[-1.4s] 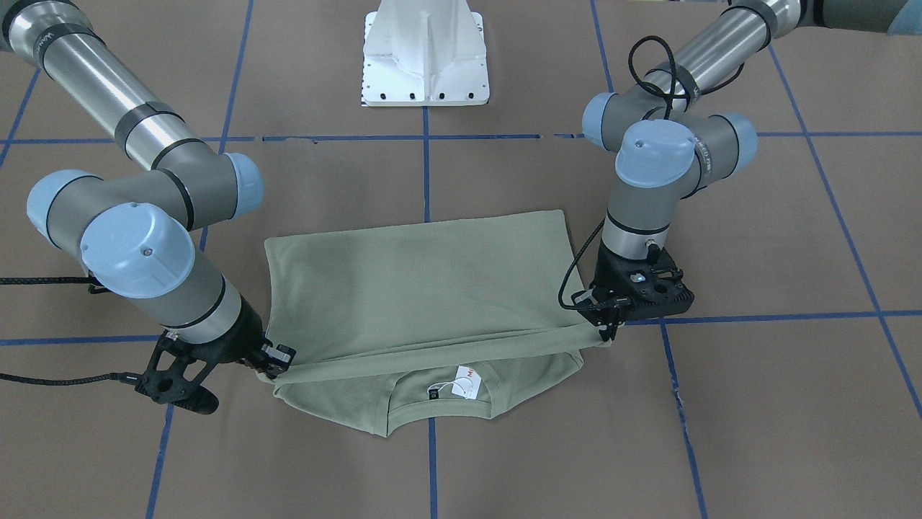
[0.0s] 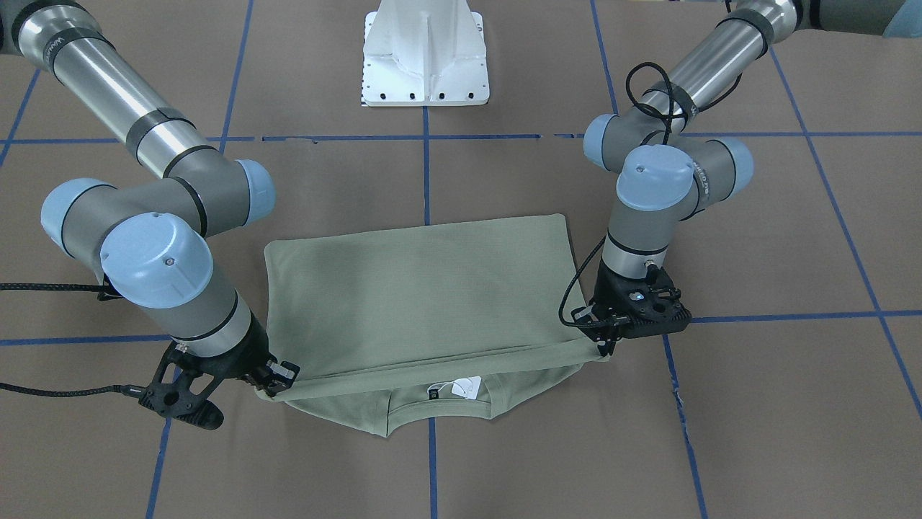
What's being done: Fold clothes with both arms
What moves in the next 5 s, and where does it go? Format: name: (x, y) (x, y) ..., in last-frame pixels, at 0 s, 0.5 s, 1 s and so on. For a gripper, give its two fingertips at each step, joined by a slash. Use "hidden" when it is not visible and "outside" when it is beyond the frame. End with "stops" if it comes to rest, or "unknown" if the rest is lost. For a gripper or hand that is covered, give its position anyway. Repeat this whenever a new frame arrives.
olive green T-shirt: (425, 317) (425, 317) (425, 317) (425, 317) (425, 317) (424, 316) (399, 292) (374, 269) (350, 246) (338, 232) (329, 219)
robot's left gripper: (604, 351)/(603, 352) (609, 350)/(596, 352) (627, 339)/(575, 345) (623, 327)/(569, 332) (620, 322)/(566, 327) (620, 319)/(565, 325) (619, 318)/(565, 323) (617, 309)/(561, 314) (613, 299)/(557, 304) (605, 286)/(549, 289) (528, 224)/(480, 226)
robot's right gripper: (274, 389)/(271, 388) (287, 389)/(267, 382) (305, 362)/(252, 351) (303, 270)/(253, 267) (305, 251)/(257, 248) (300, 253)/(264, 250) (282, 253)/(281, 253) (260, 213)/(258, 213) (258, 123)/(256, 123) (276, 76)/(258, 78) (280, 110)/(235, 113)

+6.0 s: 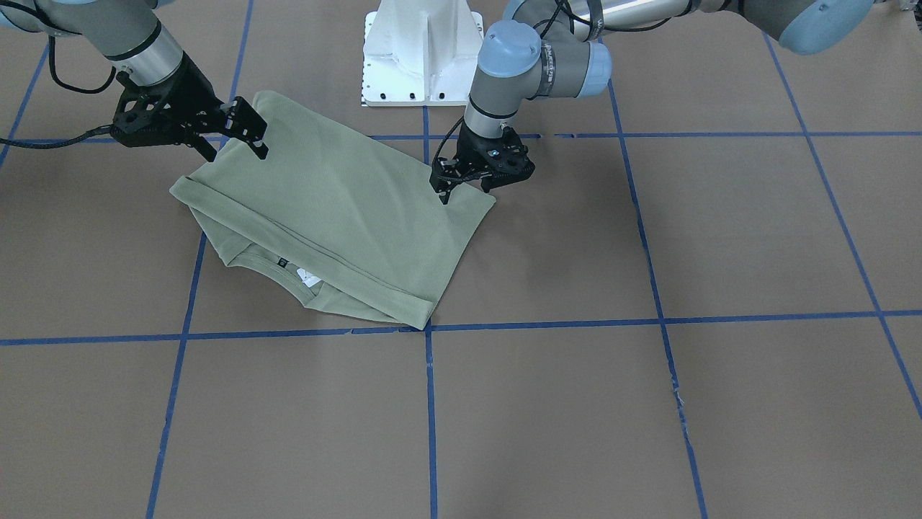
olive green T-shirt: (330, 219) (335, 222) (340, 225) (346, 228) (392, 262) (436, 296) (434, 312) (433, 328) stops
robot's left gripper: (483, 191)/(444, 201) (489, 193)/(455, 204) (472, 195)/(462, 198) (485, 217)/(482, 218) (545, 286)/(542, 287) (549, 371)/(546, 372) (501, 426)/(497, 427) (516, 437)/(488, 443) (562, 412)/(503, 417) (607, 329)/(551, 324) (613, 265)/(558, 258)
robot's right gripper: (264, 156)/(217, 159) (264, 157)/(216, 160) (263, 157)/(215, 160) (261, 158)/(213, 160) (258, 160)/(211, 162) (256, 162)/(208, 164) (252, 165)/(205, 167) (252, 169)/(205, 170) (273, 191)/(225, 191) (319, 216)/(267, 216) (381, 228)/(329, 229)

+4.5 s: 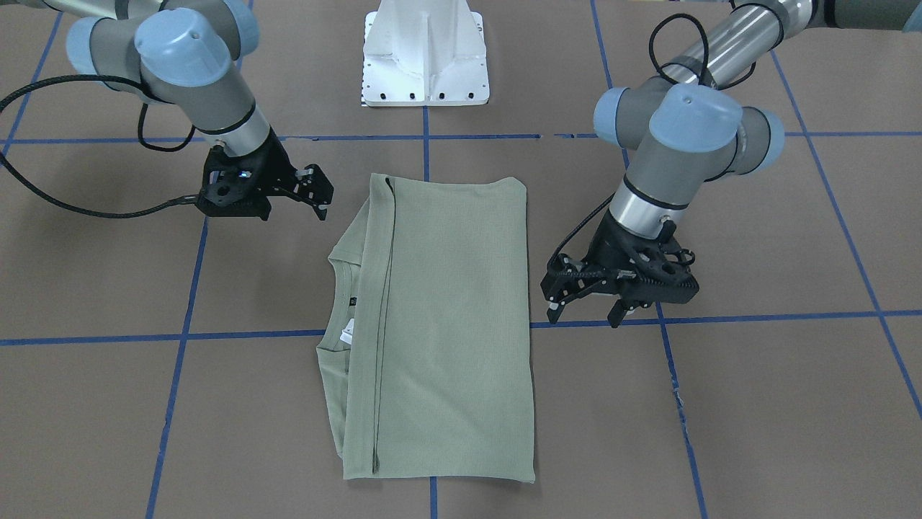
robot's left gripper: (608, 323)/(552, 319) (613, 264)/(558, 256) (613, 257)/(558, 249) (606, 256)/(552, 248) (606, 256)/(552, 248) (604, 255)/(550, 248) stops
robot's right gripper: (323, 217)/(271, 217) (384, 227)/(332, 229) (403, 211)/(354, 212) (401, 215)/(353, 216) (396, 210)/(349, 211) (388, 205)/(342, 206) (362, 197)/(315, 198) (331, 187)/(282, 189) (361, 200)/(311, 205) (386, 215)/(338, 223) (383, 214)/(336, 221)

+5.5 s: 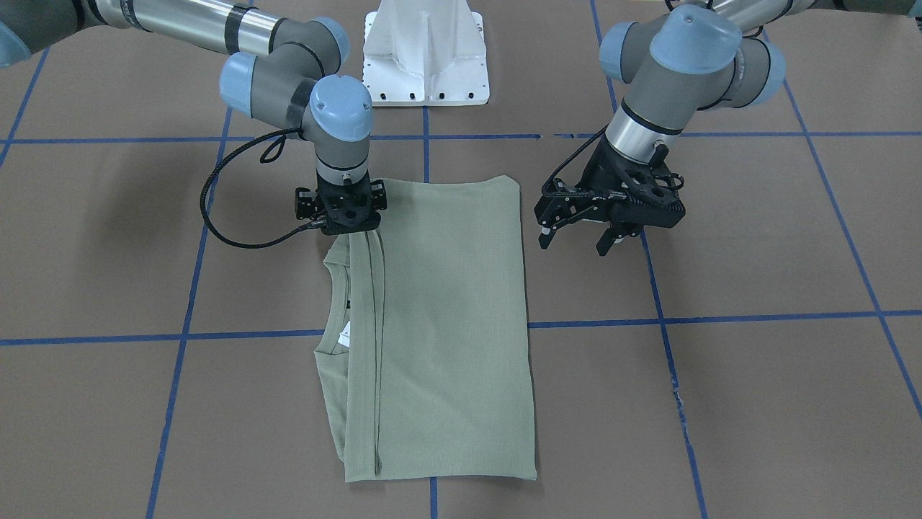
robot's left gripper: (597, 253)/(544, 246) (589, 249)/(536, 242) (585, 246)/(532, 239) (586, 241)/(533, 231) (583, 227)/(529, 214) (581, 220)/(526, 205) (580, 216)/(524, 201) stops
robot's right gripper: (365, 219)/(317, 225) (324, 222)/(274, 227) (317, 229)/(265, 235) (370, 255)/(316, 264) (380, 307)/(327, 319) (365, 325)/(312, 338) (369, 323)/(317, 335) (375, 318)/(323, 331) (374, 316)/(323, 329) (370, 317)/(319, 330) (366, 319)/(314, 332)

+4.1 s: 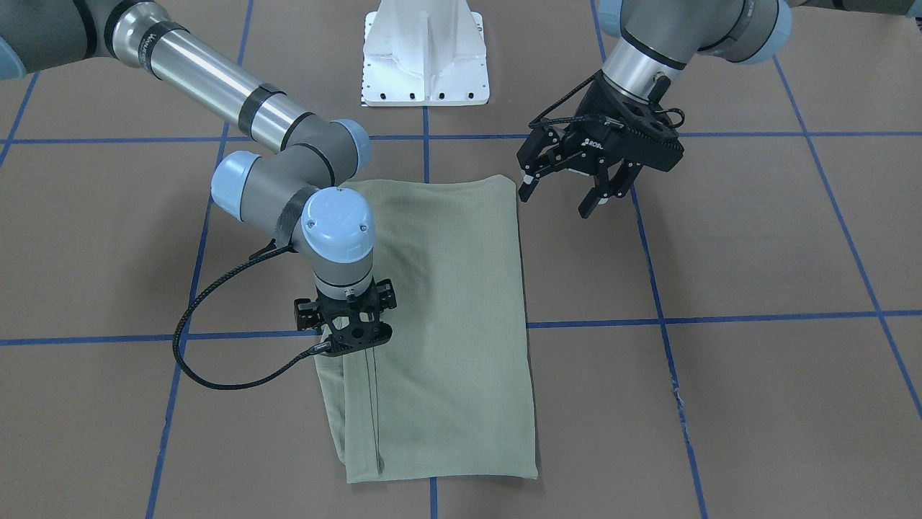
robot's right gripper: (373, 316)/(322, 329) (370, 317)/(318, 330) (364, 320)/(311, 333) (350, 322)/(297, 335) (332, 331)/(278, 345) (316, 342)/(260, 357) (349, 362)/(291, 378) (364, 408)/(305, 426) (369, 419)/(312, 438) stops

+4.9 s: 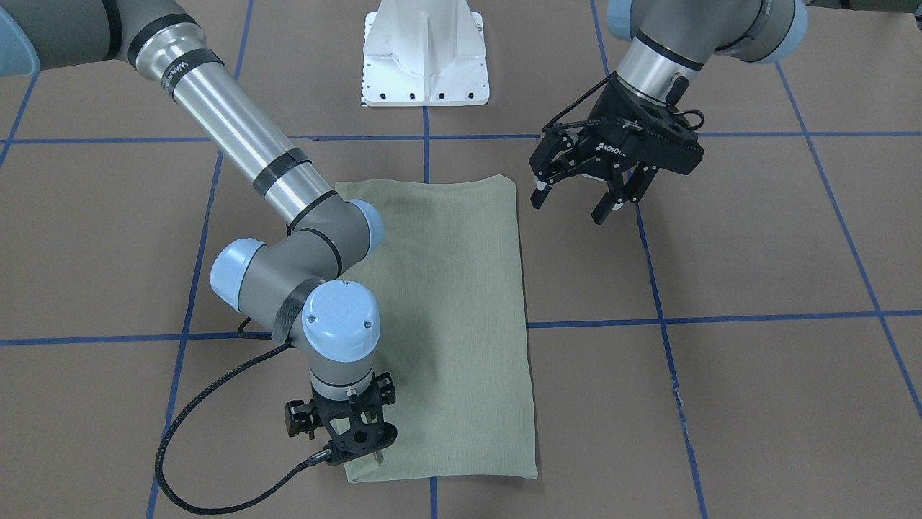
robot's left gripper: (593, 221)/(536, 206) (595, 219)/(539, 204) (596, 219)/(540, 203) (596, 223)/(540, 209) (554, 213)/(506, 209) (505, 181)/(463, 184) (513, 190)/(472, 198) (521, 189)/(481, 199) (521, 188)/(483, 199) (519, 191)/(485, 201) (508, 196)/(492, 201)
robot's right gripper: (369, 414)/(314, 432) (353, 420)/(297, 438) (316, 439)/(255, 460) (328, 428)/(265, 450) (322, 354)/(260, 372) (321, 290)/(261, 304) (328, 276)/(269, 288) (324, 277)/(266, 289) stops

